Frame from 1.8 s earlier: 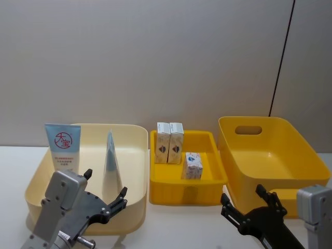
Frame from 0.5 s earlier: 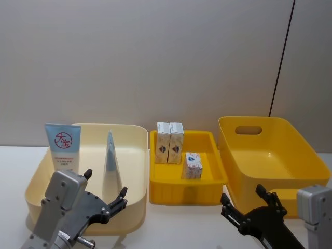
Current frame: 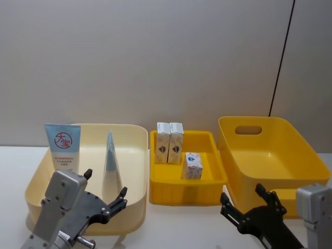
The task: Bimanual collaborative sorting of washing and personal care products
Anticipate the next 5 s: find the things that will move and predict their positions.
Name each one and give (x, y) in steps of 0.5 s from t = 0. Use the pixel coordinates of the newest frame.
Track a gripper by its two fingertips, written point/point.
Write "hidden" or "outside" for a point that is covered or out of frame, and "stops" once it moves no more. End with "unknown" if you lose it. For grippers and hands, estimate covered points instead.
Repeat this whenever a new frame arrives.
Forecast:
robot's right gripper: (223, 196)/(258, 185) (198, 180)/(231, 169) (177, 146)/(211, 139) (186, 131)/(220, 131) (185, 143)/(219, 144) (178, 151)/(210, 151) (175, 156)/(206, 153) (177, 161)/(208, 157) (181, 163)/(205, 160) (187, 163)/(200, 161) (187, 160)/(200, 158)

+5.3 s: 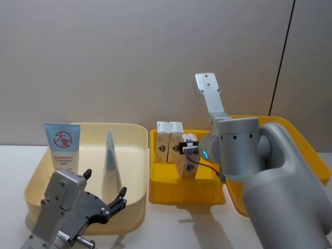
small floral tissue pack: (187, 157) (193, 123) (234, 89) (283, 85) (287, 92) (269, 111) (253, 134) (237, 158) stops
robot's left gripper: (90, 170)/(124, 187) (90, 170)/(124, 187) (90, 170)/(124, 187) (90, 170)/(124, 187) (90, 170)/(124, 187) (90, 170)/(124, 187) (90, 170)/(124, 187) (92, 166)/(125, 184) (107, 143)/(137, 164) (102, 131)/(132, 151) (98, 128)/(129, 146)
robot's right gripper: (185, 147)/(199, 146) (190, 113)/(204, 111) (228, 79)/(244, 77) (282, 74)/(299, 71) (288, 78)/(305, 74) (260, 95)/(276, 90) (246, 103)/(272, 95) (239, 107)/(273, 95) stops

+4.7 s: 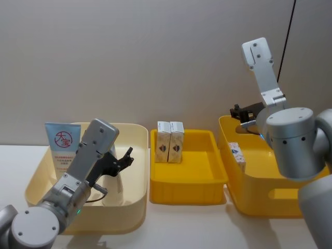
blue and white cleanser tube: (112, 170) (112, 170) (112, 170) (112, 170) (113, 170) (114, 169) (114, 169) (115, 169) (112, 161) (109, 130) (110, 90)
robot's left gripper: (98, 129)/(129, 148) (99, 130)/(130, 148) (99, 140)/(130, 158) (100, 145)/(128, 162) (107, 151)/(121, 159) (110, 154)/(117, 158) (111, 155)/(115, 157) (111, 155)/(115, 157) (111, 154)/(114, 156) (104, 120)/(108, 123) (105, 74)/(108, 76)

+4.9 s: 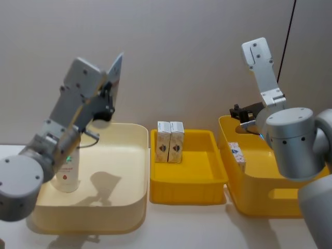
blue and white cleanser tube: (108, 93) (117, 80) (126, 68) (134, 55) (136, 56) (136, 57) (137, 60) (136, 62) (135, 64) stops
robot's left gripper: (103, 82)/(107, 85) (111, 47)/(115, 49) (119, 37)/(123, 38) (123, 34)/(127, 35) (125, 33)/(129, 34) (126, 34)/(130, 36) (127, 38)/(131, 39) (127, 40)/(131, 42) (125, 42)/(130, 44) stops
robot's right gripper: (238, 107)/(272, 96) (223, 102)/(256, 90) (197, 99)/(230, 86) (178, 102)/(209, 85) (160, 112)/(188, 92) (146, 111)/(172, 90) (138, 95)/(167, 79) (125, 93)/(153, 82) (120, 85)/(146, 77) (121, 81)/(141, 76) (122, 80)/(139, 76)

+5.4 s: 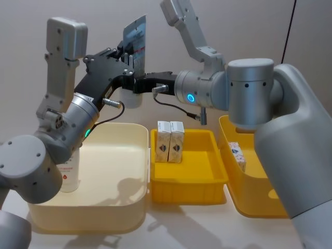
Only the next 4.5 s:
blue and white cleanser tube: (133, 63) (133, 63) (133, 63) (165, 57) (199, 51) (240, 46) (258, 57) (268, 63) (272, 64) (274, 65)
robot's left gripper: (125, 43)/(129, 45) (125, 43)/(129, 44) (121, 40)/(135, 45) (112, 37)/(144, 47) (109, 37)/(147, 49) stops
robot's right gripper: (123, 80)/(138, 76) (123, 80)/(138, 76) (123, 80)/(138, 76) (144, 75)/(160, 72) (188, 66)/(204, 63) (231, 61)/(247, 59) (249, 71)/(264, 68) (259, 78)/(274, 75) (263, 80)/(279, 77) (265, 80)/(280, 77)

